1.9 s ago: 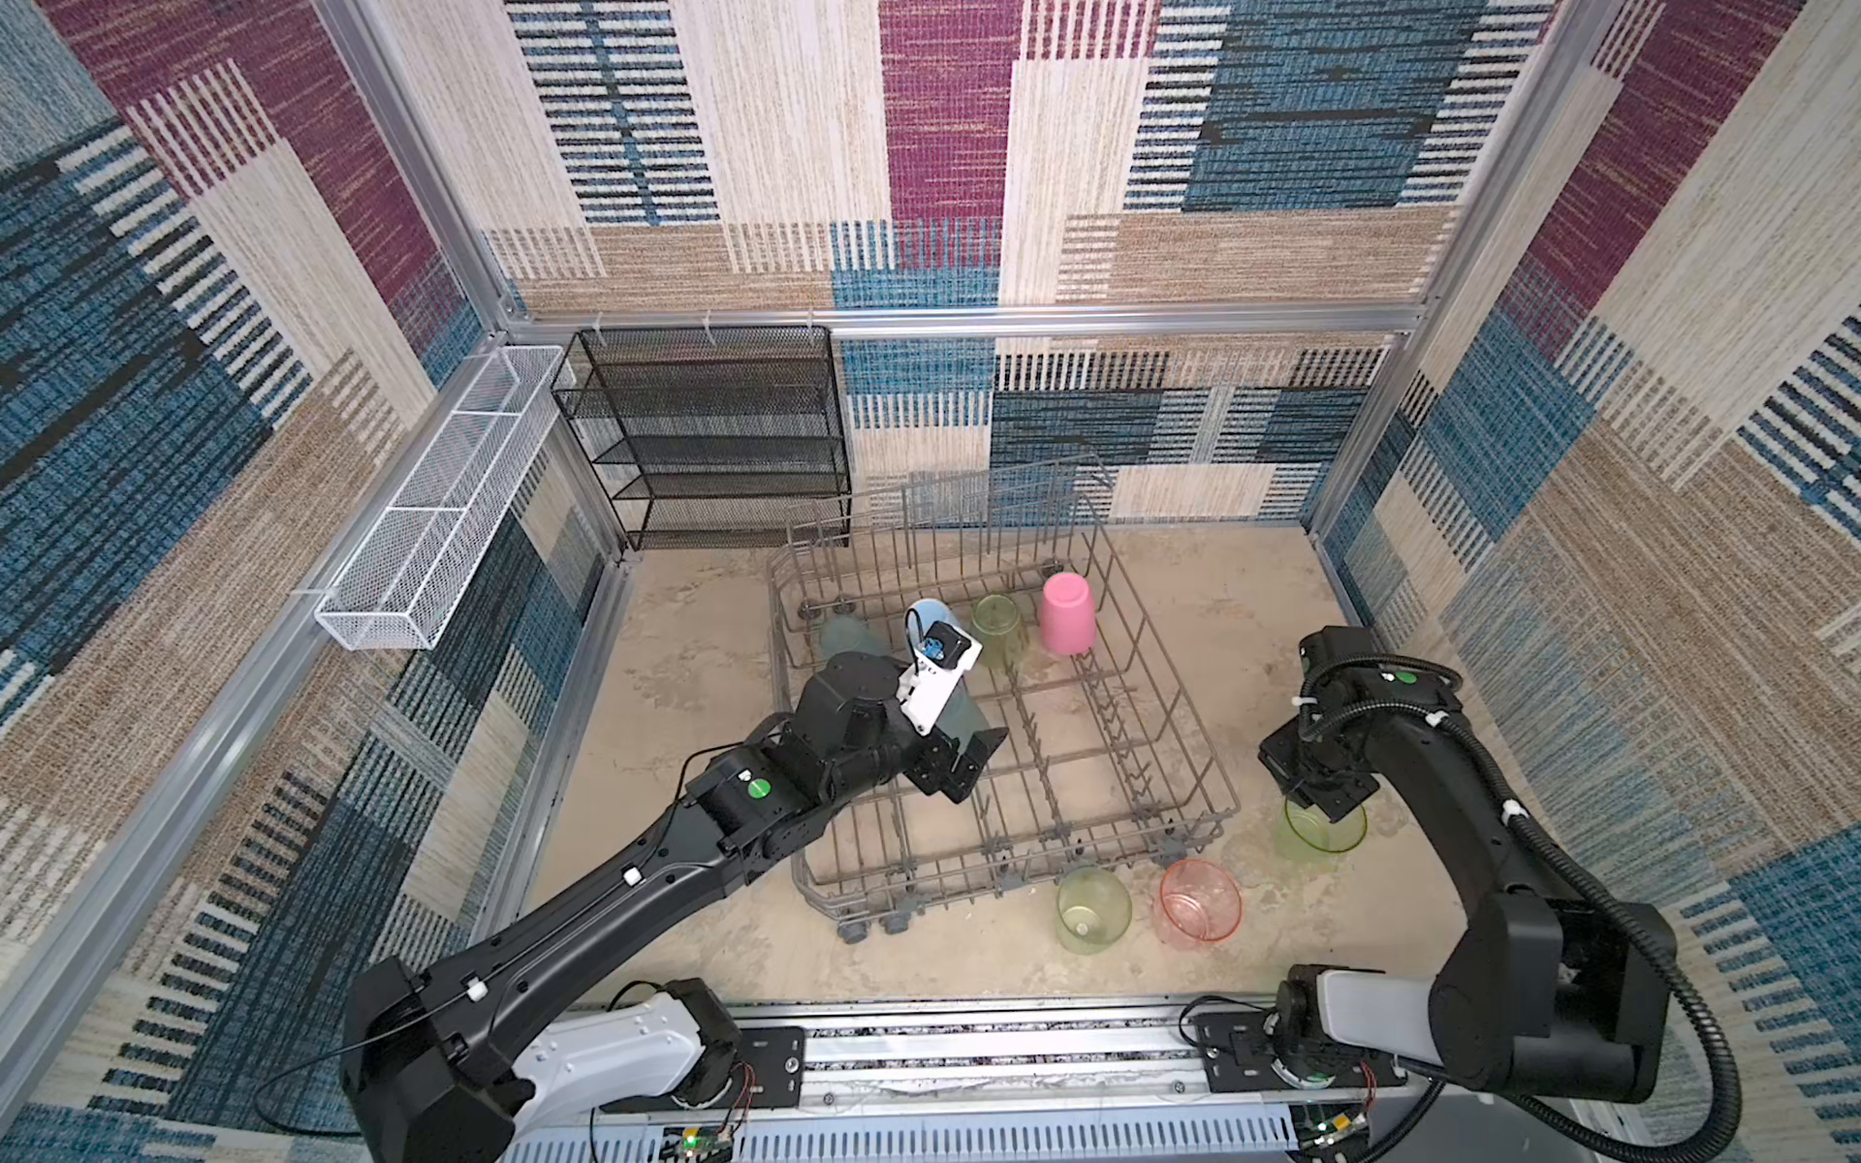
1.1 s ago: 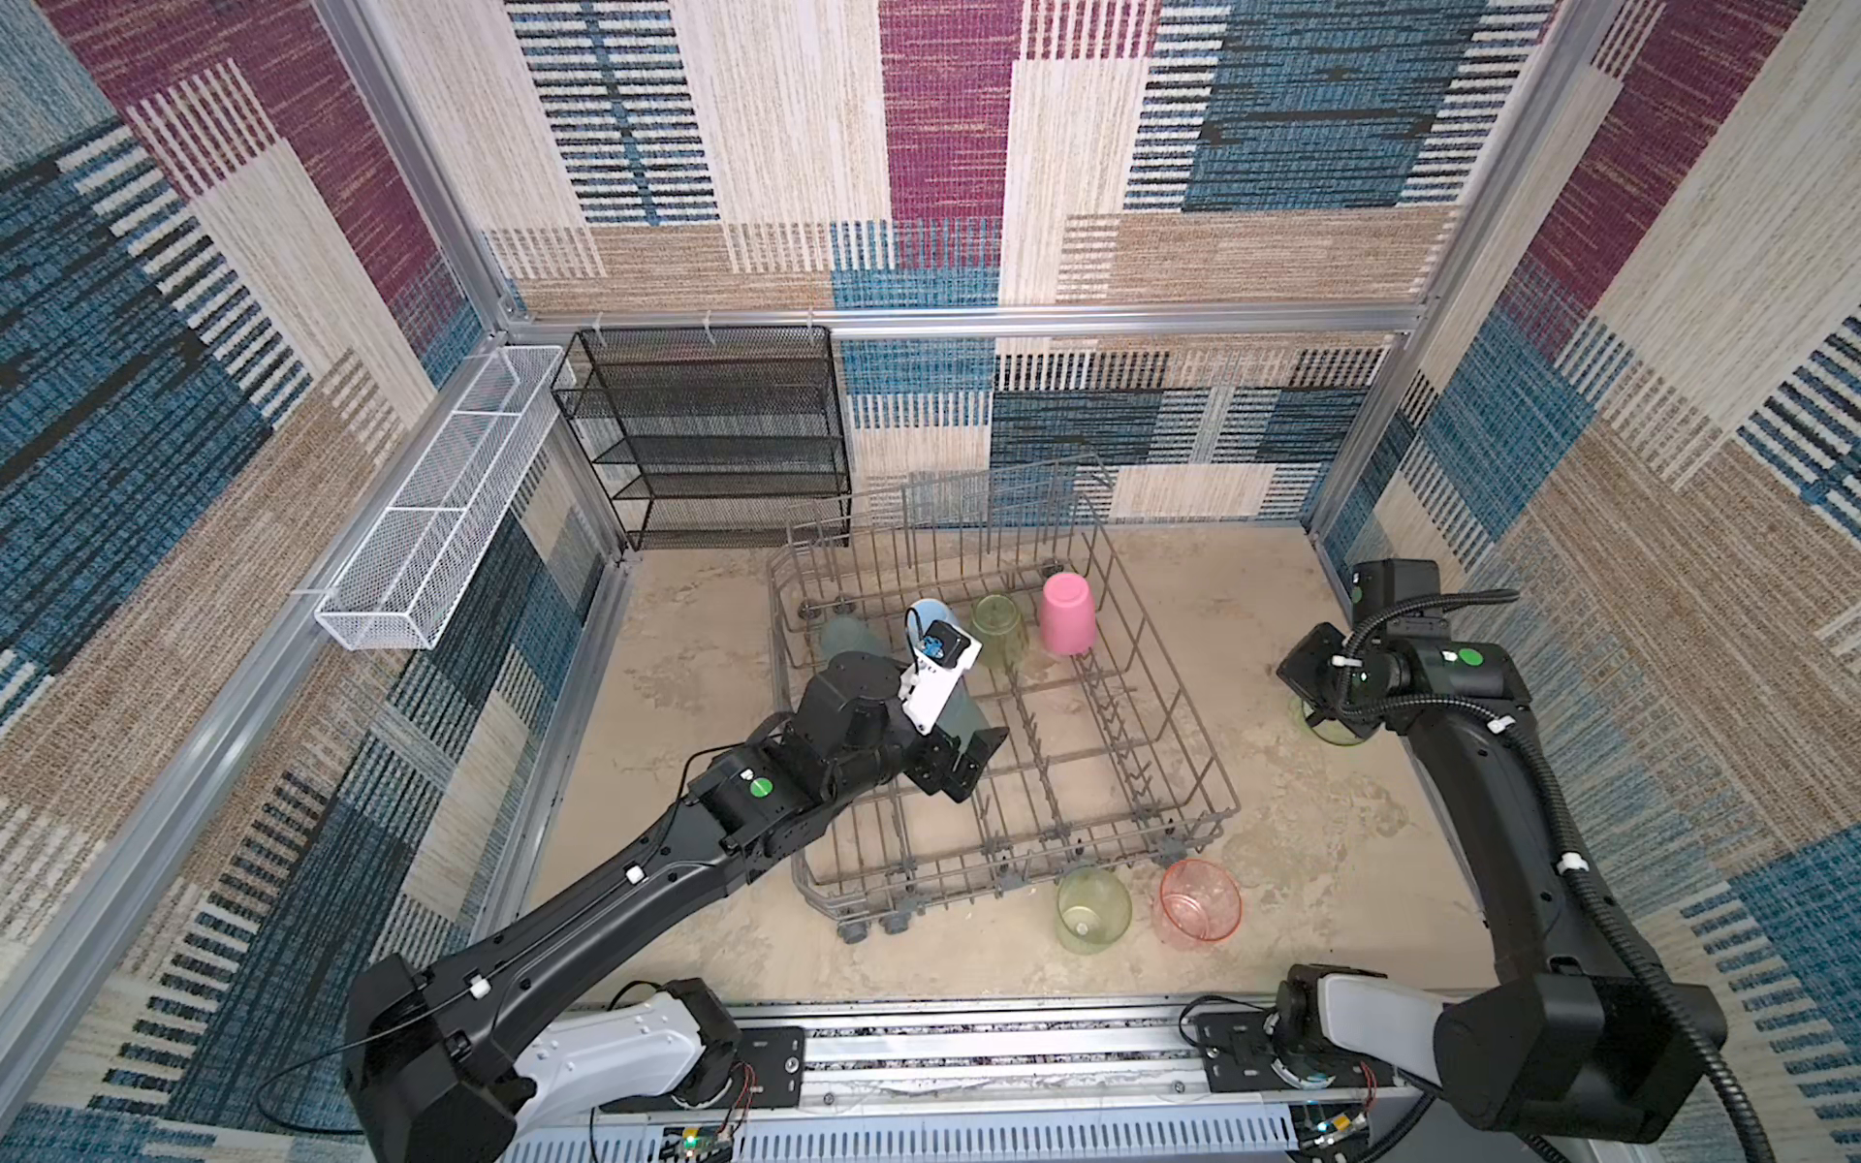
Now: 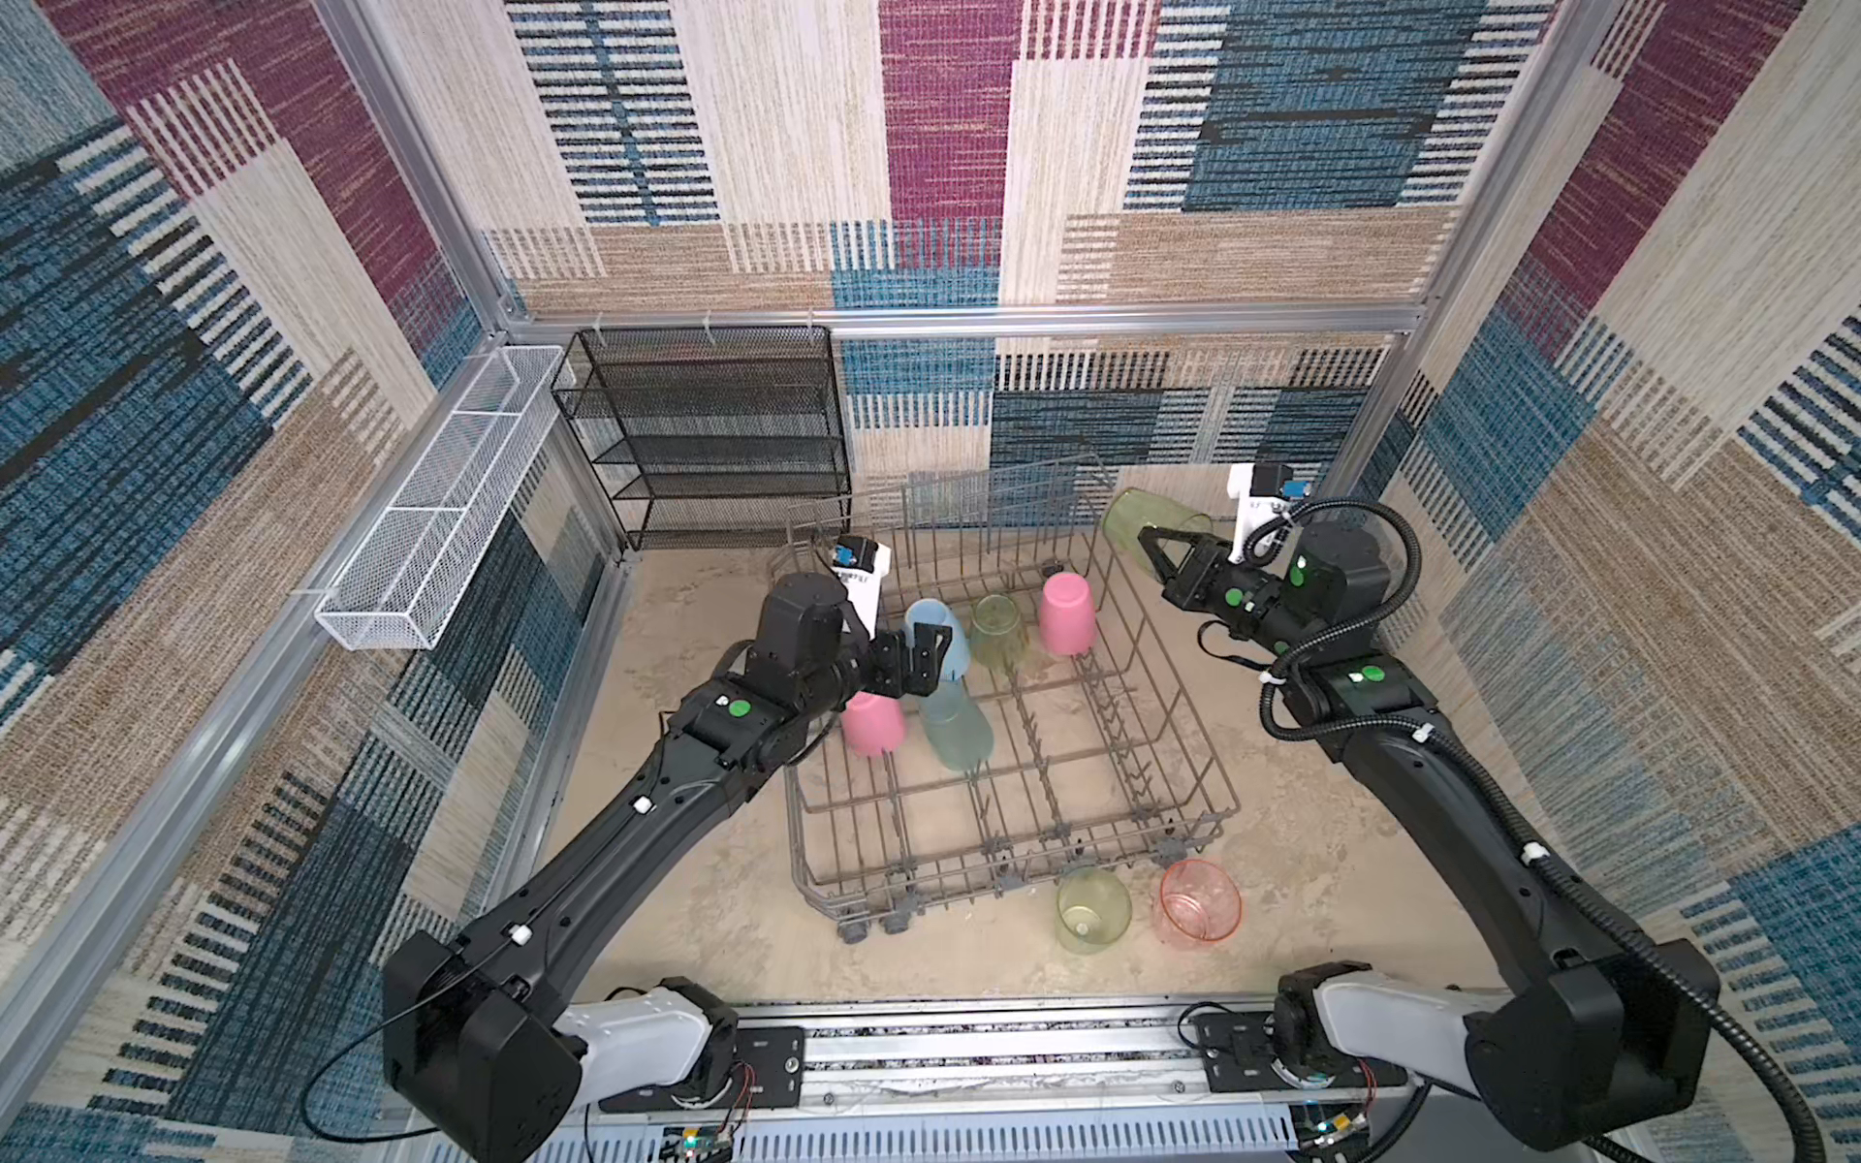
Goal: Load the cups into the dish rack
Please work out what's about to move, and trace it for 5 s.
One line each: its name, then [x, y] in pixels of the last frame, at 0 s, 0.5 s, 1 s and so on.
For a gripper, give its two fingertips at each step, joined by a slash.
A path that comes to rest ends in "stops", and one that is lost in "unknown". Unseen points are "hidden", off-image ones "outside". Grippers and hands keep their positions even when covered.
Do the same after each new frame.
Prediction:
translucent green cup: [1157, 529] [1108, 538] [1082, 545] [1072, 554] [1069, 558] [1062, 558] [1050, 558] [1012, 572] [1013, 606] [1032, 631] hidden
robot's left gripper: [877, 623]/[951, 635] [906, 607]/[960, 571] [972, 589]/[994, 529] [1021, 574]/[1037, 510] [1045, 573]/[1057, 516] [1044, 570]/[1054, 521] [1029, 567]/[1039, 519] [974, 571]/[994, 528] [979, 589]/[1028, 569] [1013, 606]/[1074, 615] [1020, 612]/[1080, 629]
robot's right gripper: [1142, 533]/[1144, 534] [1097, 560]/[1099, 559] [1076, 570]/[1078, 568] [1065, 581]/[1067, 579] [1058, 582]/[1060, 581] [1054, 582]/[1058, 578] [1055, 578]/[1065, 570] [1073, 596]/[1088, 588] [1130, 613]/[1158, 622] [1166, 618]/[1196, 635] [1172, 626]/[1203, 644]

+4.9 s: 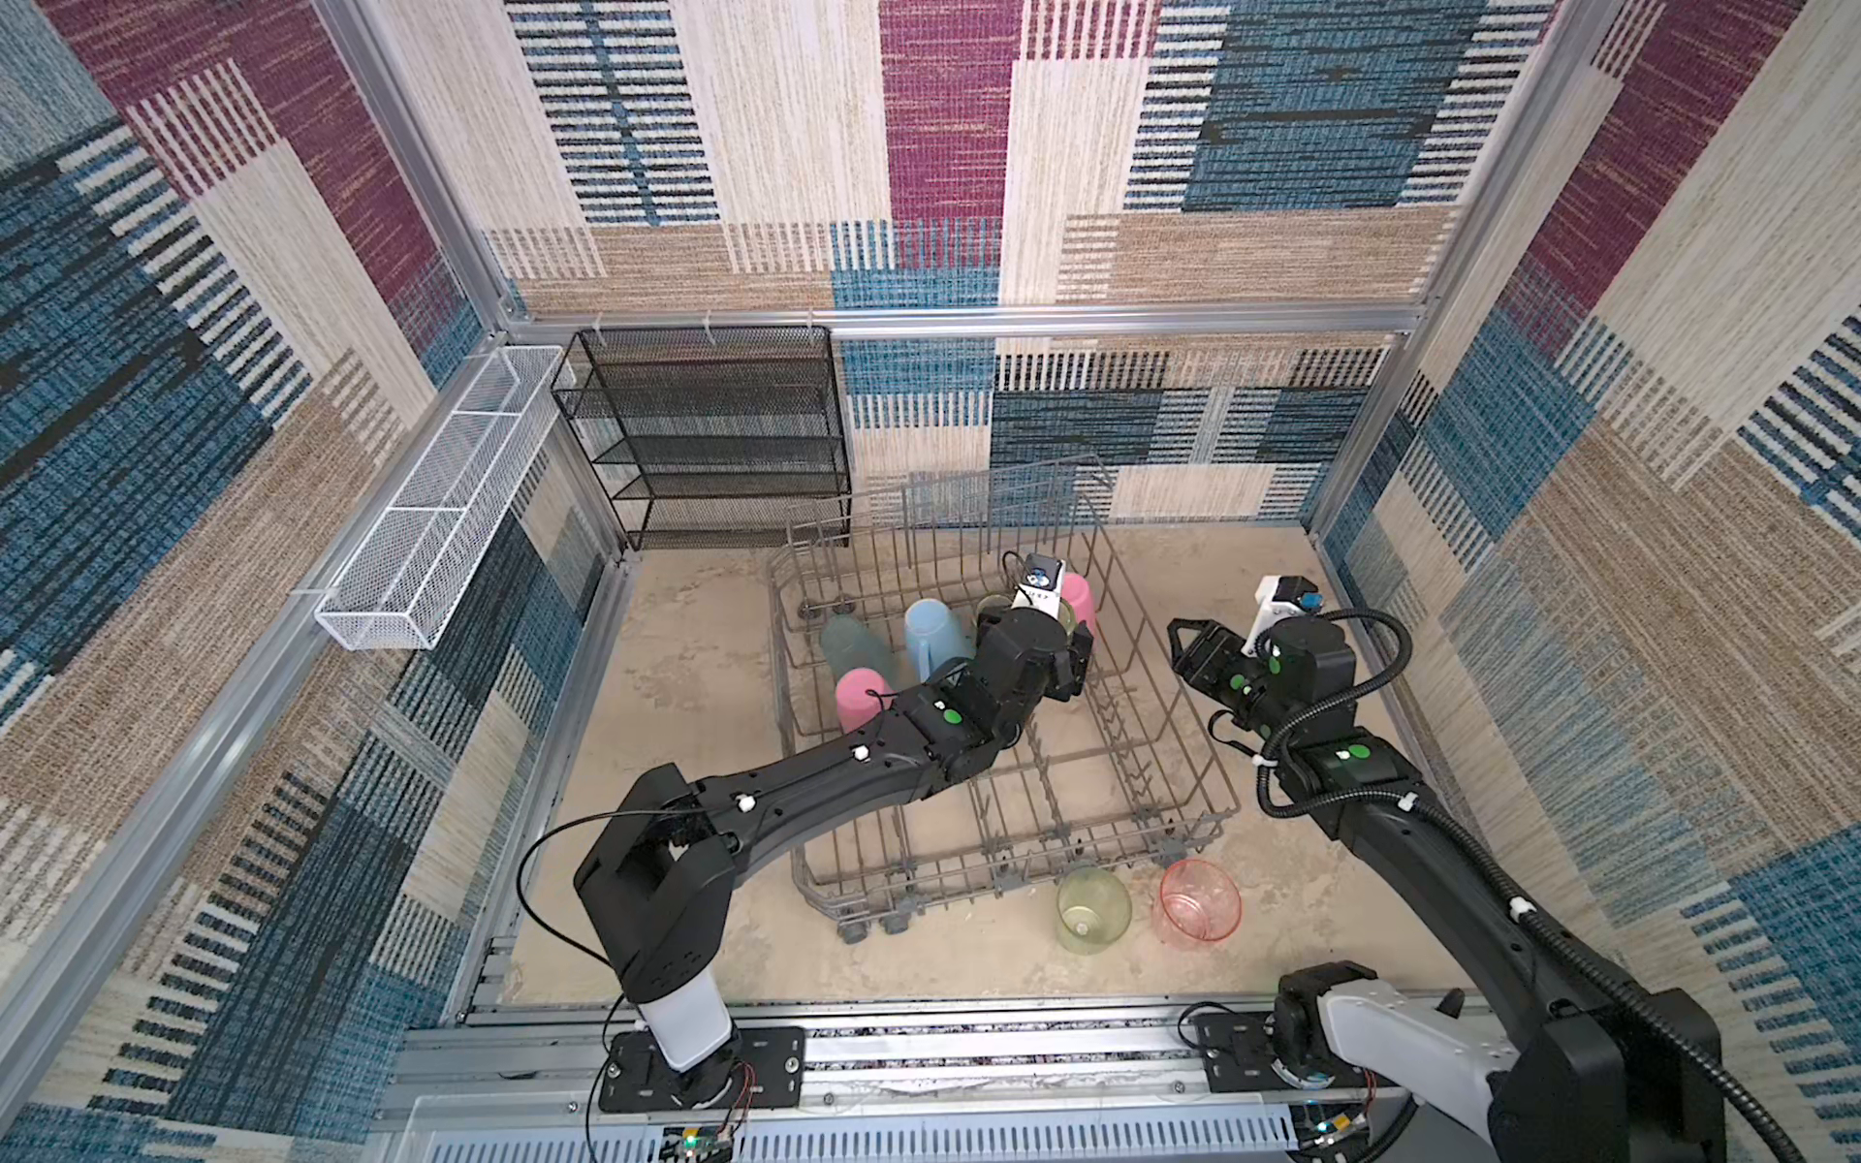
robot's left gripper: [1020, 609]/[1081, 625] [1019, 625]/[1076, 643] [1006, 646]/[1062, 663] [1008, 648]/[1063, 663] [1003, 659]/[1058, 675] [1010, 663]/[1064, 681] [1006, 660]/[1070, 687] [1025, 643]/[1097, 678] [1029, 623]/[1103, 661] [967, 632]/[1041, 666] [941, 680]/[1010, 719]
robot's right gripper: [1171, 624]/[1203, 643] [1167, 630]/[1198, 648] [1164, 631]/[1195, 648] [1164, 633]/[1195, 650] [1161, 638]/[1192, 654] [1159, 636]/[1190, 653] [1158, 632]/[1188, 648] [1156, 629]/[1190, 646] [1165, 631]/[1205, 648] [1166, 646]/[1207, 656] [1145, 672]/[1189, 677]

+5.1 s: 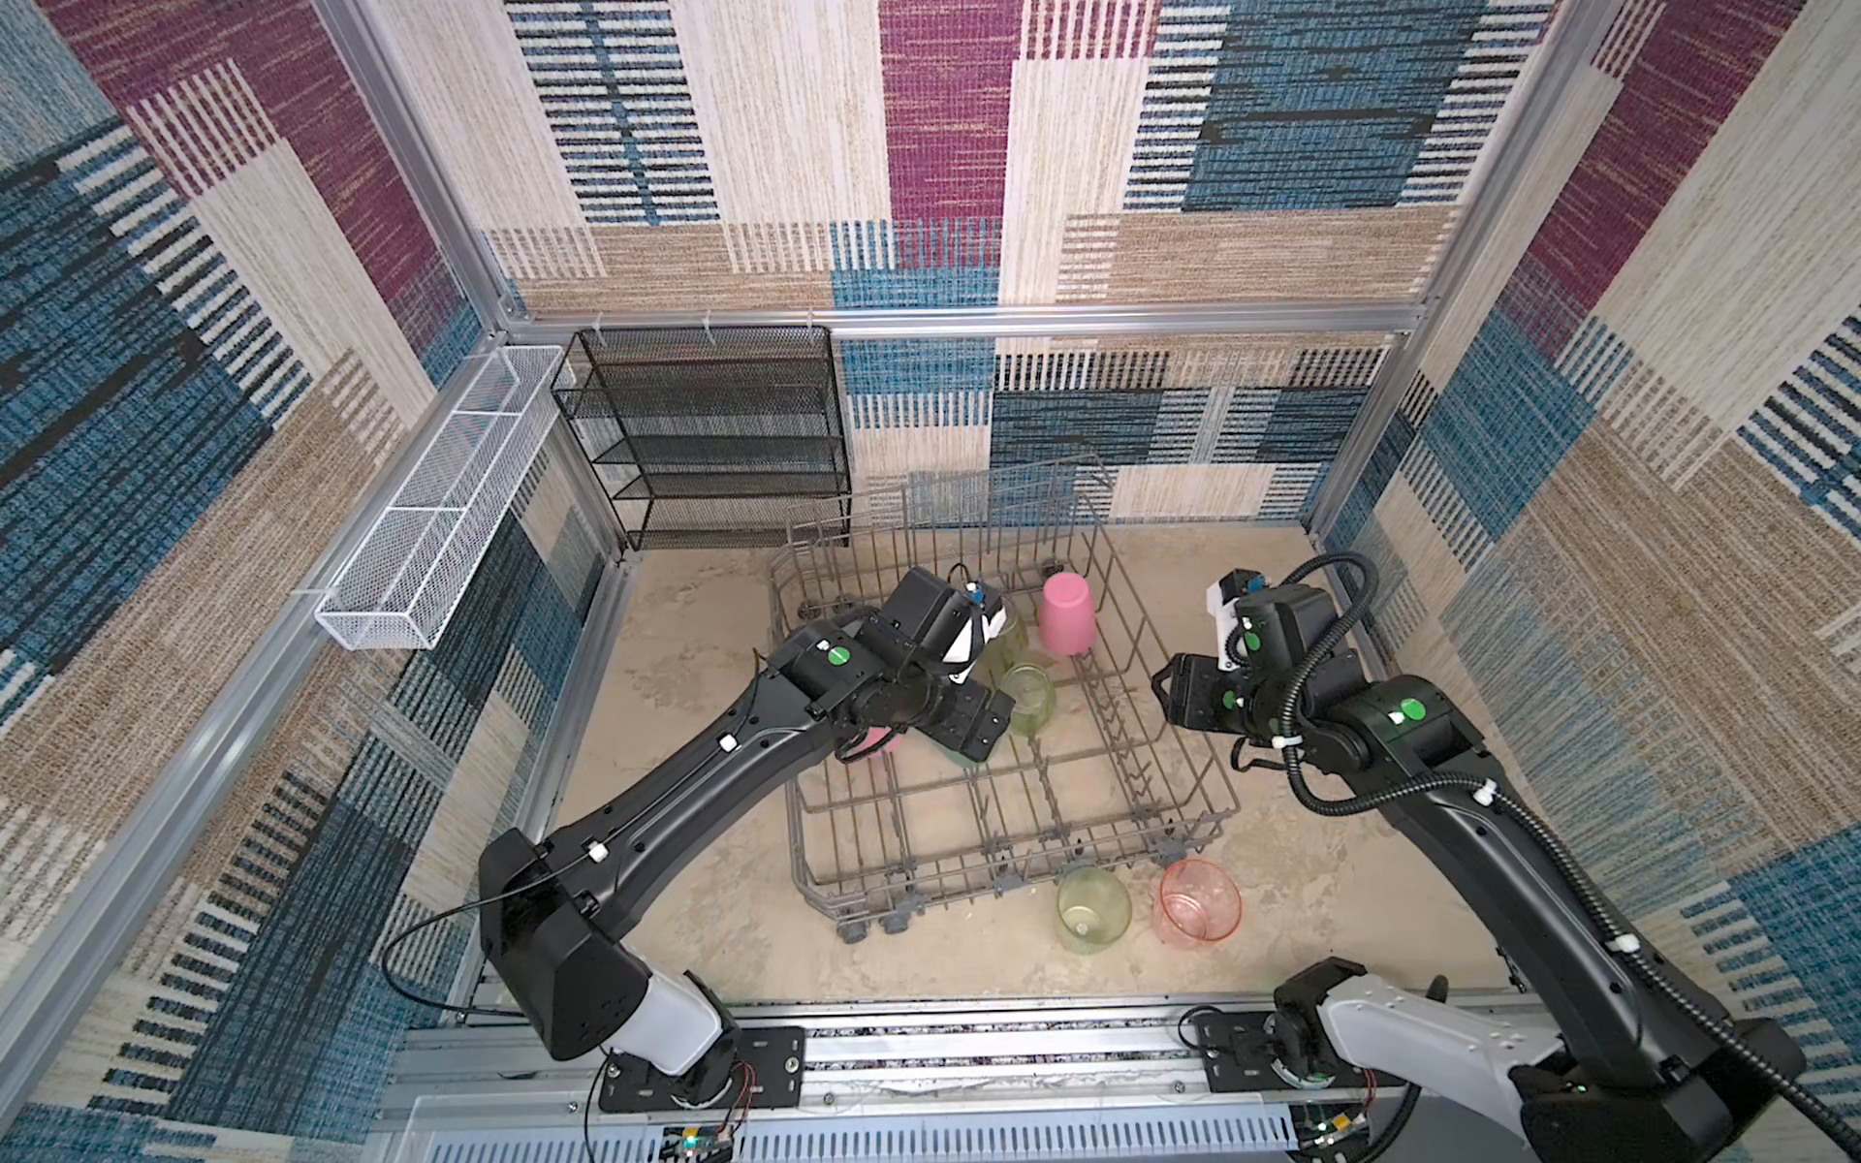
robot's left gripper: [939, 687]/[1006, 726] [935, 705]/[999, 742] [940, 705]/[1002, 740] [934, 700]/[997, 735] [913, 688]/[977, 720] stops
robot's right gripper: [1155, 683]/[1199, 688] [1195, 747]/[1239, 758] [1182, 794]/[1222, 802] [1105, 873]/[1144, 864] [1079, 953]/[1114, 932] [1055, 950]/[1084, 924] [1057, 955]/[1080, 931] [1057, 950]/[1073, 934] [1064, 941]/[1068, 937] [1062, 935]/[1064, 933] [1058, 927]/[1060, 925]

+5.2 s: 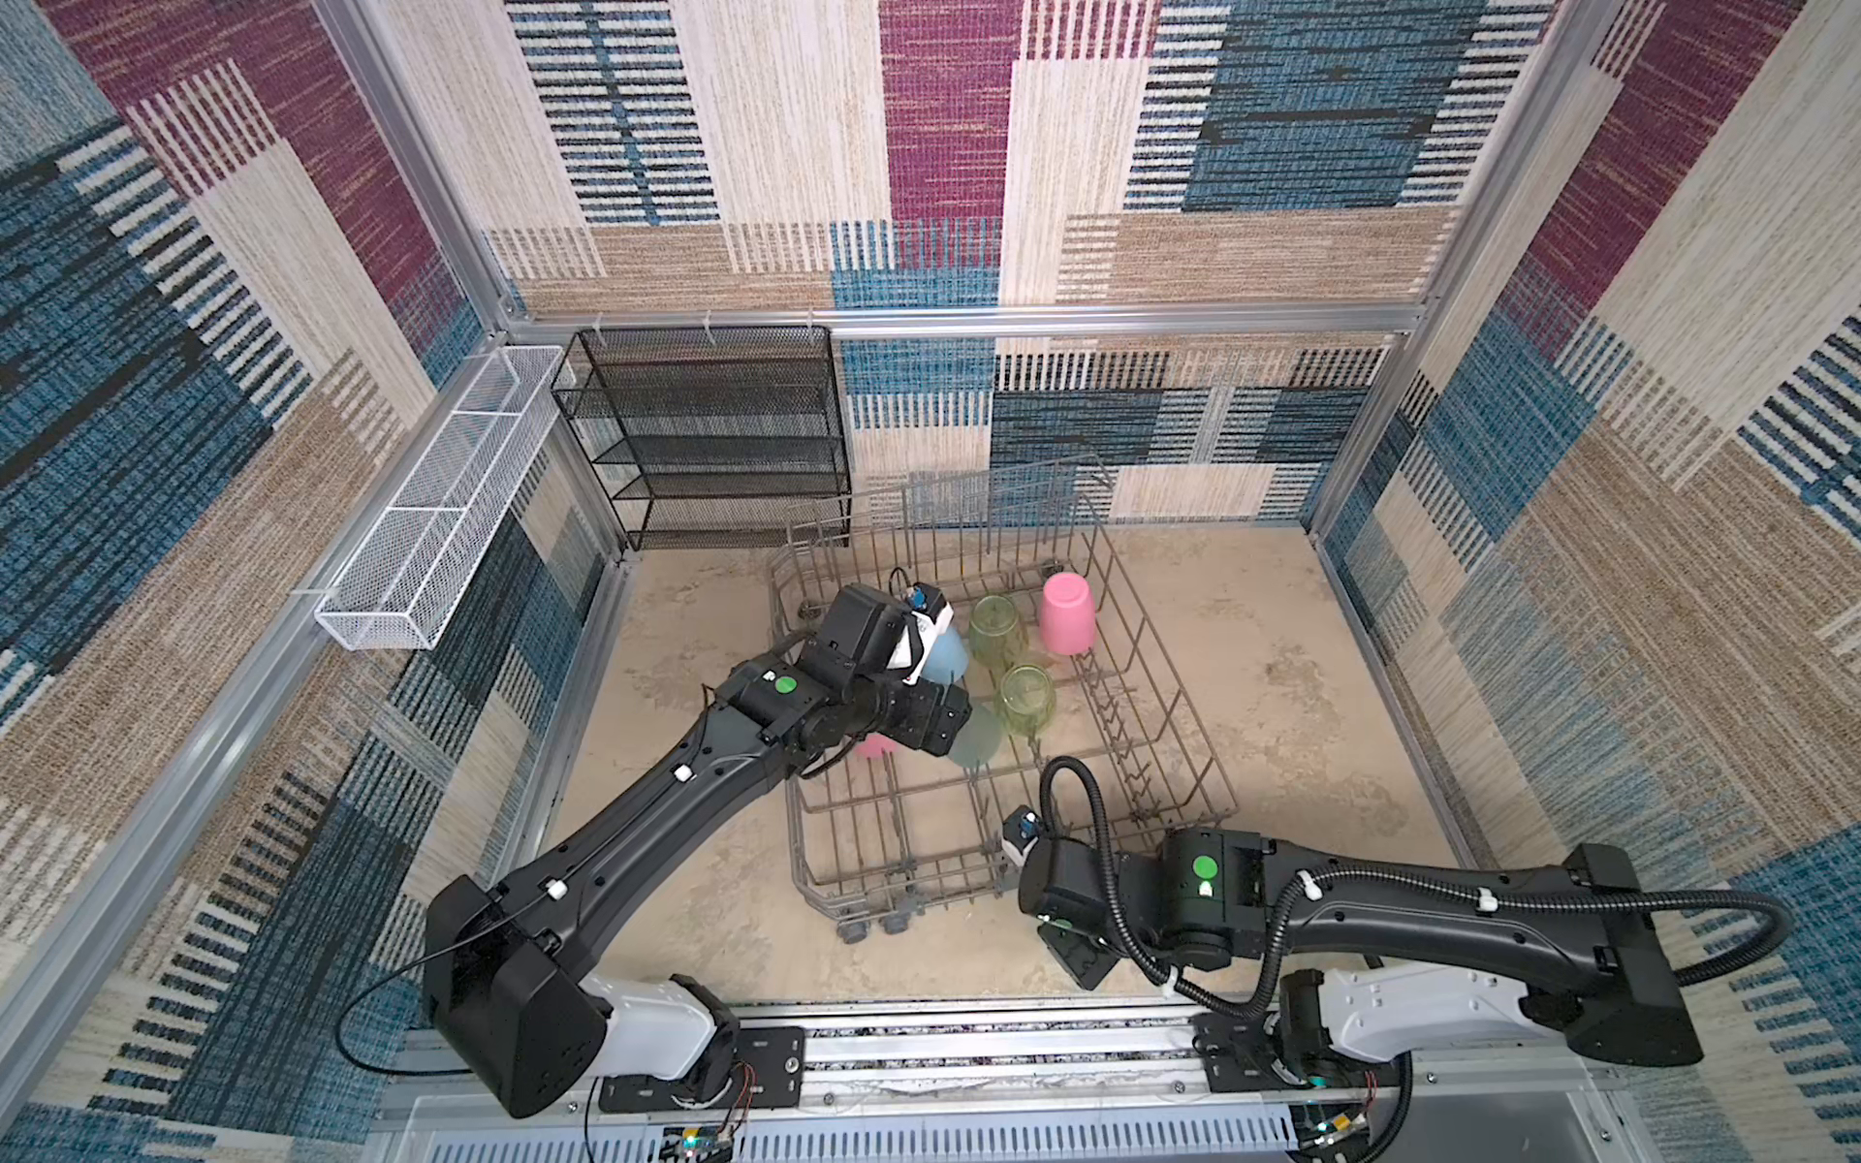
pale green translucent cup: hidden hidden hidden [1030, 708] [1004, 614] [980, 554] [958, 547] [935, 548] stops
robot's left gripper: [903, 684]/[967, 713] [901, 684]/[966, 712] [900, 681]/[965, 710] [868, 664]/[935, 682] [841, 646]/[910, 654] [836, 612]/[906, 600] [841, 583]/[885, 534] [873, 579]/[881, 512] [891, 573]/[881, 505] [916, 571]/[905, 510] [917, 563]/[908, 514]
robot's right gripper: [1059, 924]/[1061, 922] [1053, 915]/[1055, 912] [1037, 875]/[1039, 872] [1026, 707]/[1028, 705] [1021, 599]/[1023, 598] [968, 559]/[970, 559] [967, 556]/[969, 555] [954, 573]/[955, 572] stops

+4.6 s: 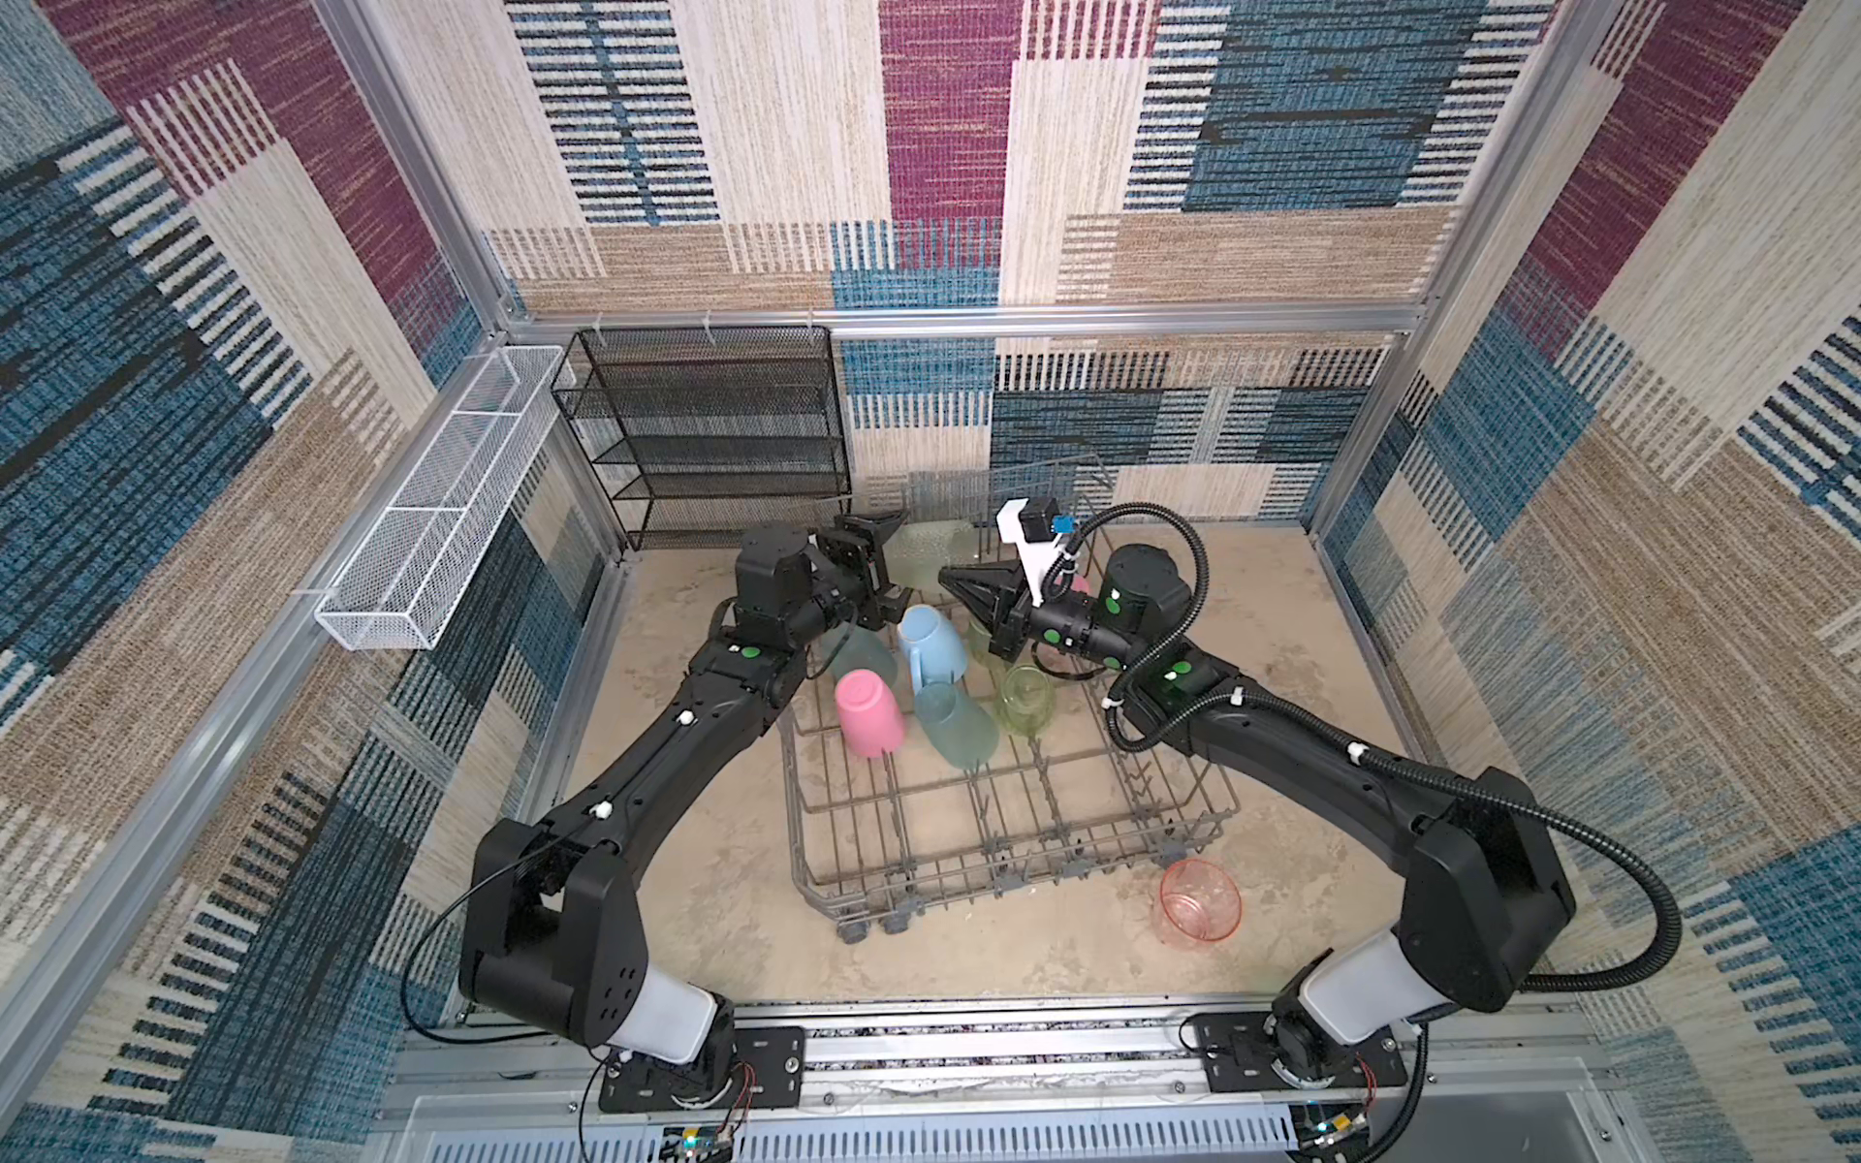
pale green translucent cup: [925, 552] [925, 552] [923, 553] [917, 557] [936, 565] [1022, 581] [1078, 621] [1108, 651] hidden hidden hidden
robot's left gripper: [917, 569]/[907, 514] [917, 562]/[908, 514] [917, 562]/[908, 515] [904, 567]/[900, 521] [901, 555]/[914, 514] [989, 543]/[1027, 524] [1066, 575]/[1115, 584] [1110, 607]/[1156, 634] [1106, 602]/[1151, 630] [1098, 613]/[1141, 639] [1095, 622]/[1138, 648]
robot's right gripper: [941, 576]/[942, 575] [941, 575]/[942, 574] [937, 582]/[947, 568] [966, 577]/[983, 560] [1112, 518]/[1134, 521] [1225, 566]/[1242, 583] [1219, 575]/[1234, 593] [1218, 586]/[1233, 604] stops

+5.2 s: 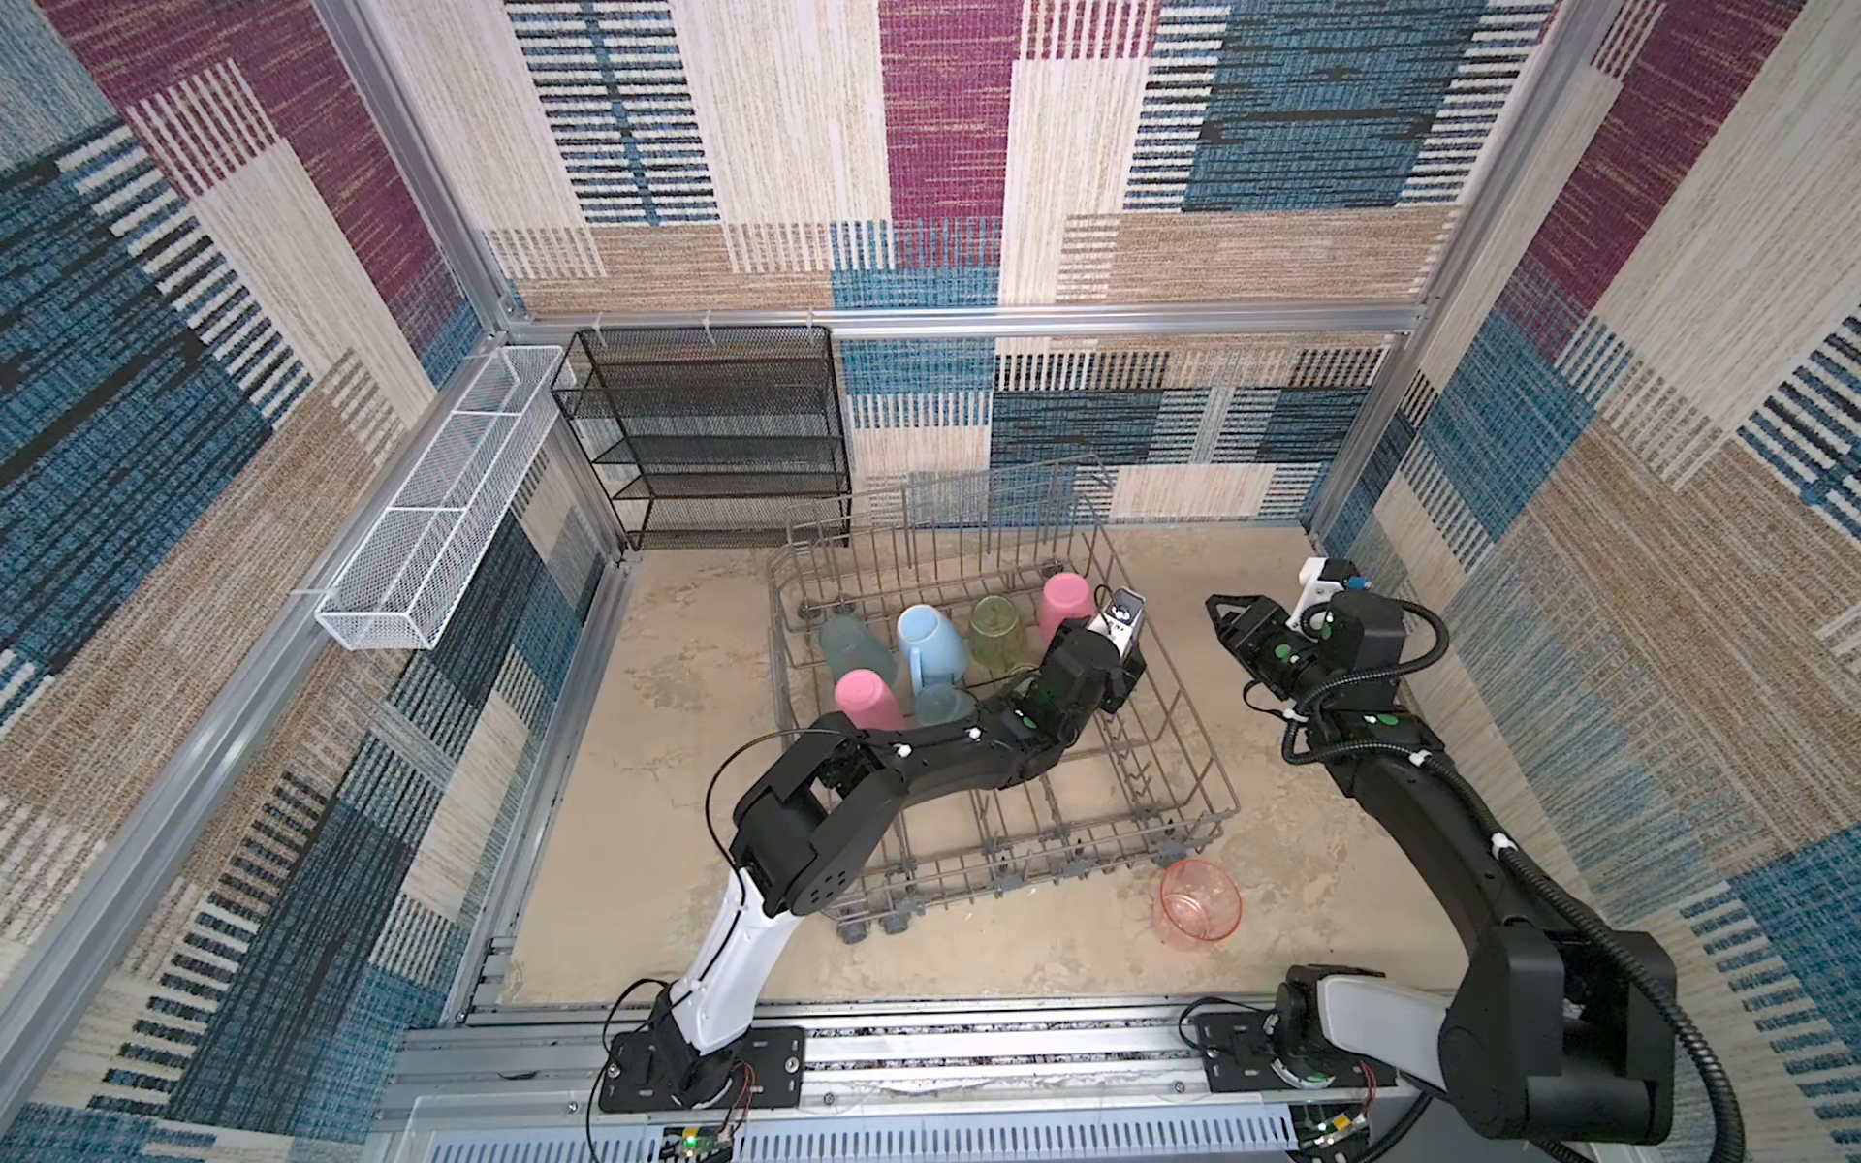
robot's left gripper: [1093, 622]/[1137, 647] [1092, 627]/[1135, 653] [1090, 613]/[1150, 650] [1091, 597]/[1152, 635] [1096, 622]/[1153, 667] [1090, 677]/[1140, 723] [1084, 686]/[1135, 729] [1079, 682]/[1131, 724] [1078, 679]/[1130, 719] [1061, 677]/[1112, 715] [1087, 720]/[1129, 767]
robot's right gripper: [1211, 599]/[1225, 616] [1212, 601]/[1226, 618] [1212, 600]/[1227, 617] [1222, 599]/[1241, 621] [1246, 628]/[1271, 653] [1257, 695]/[1283, 717] [1263, 778]/[1294, 798] [1248, 843]/[1277, 862] [1240, 843]/[1268, 862] [1239, 744]/[1271, 756] [1215, 655]/[1248, 670]

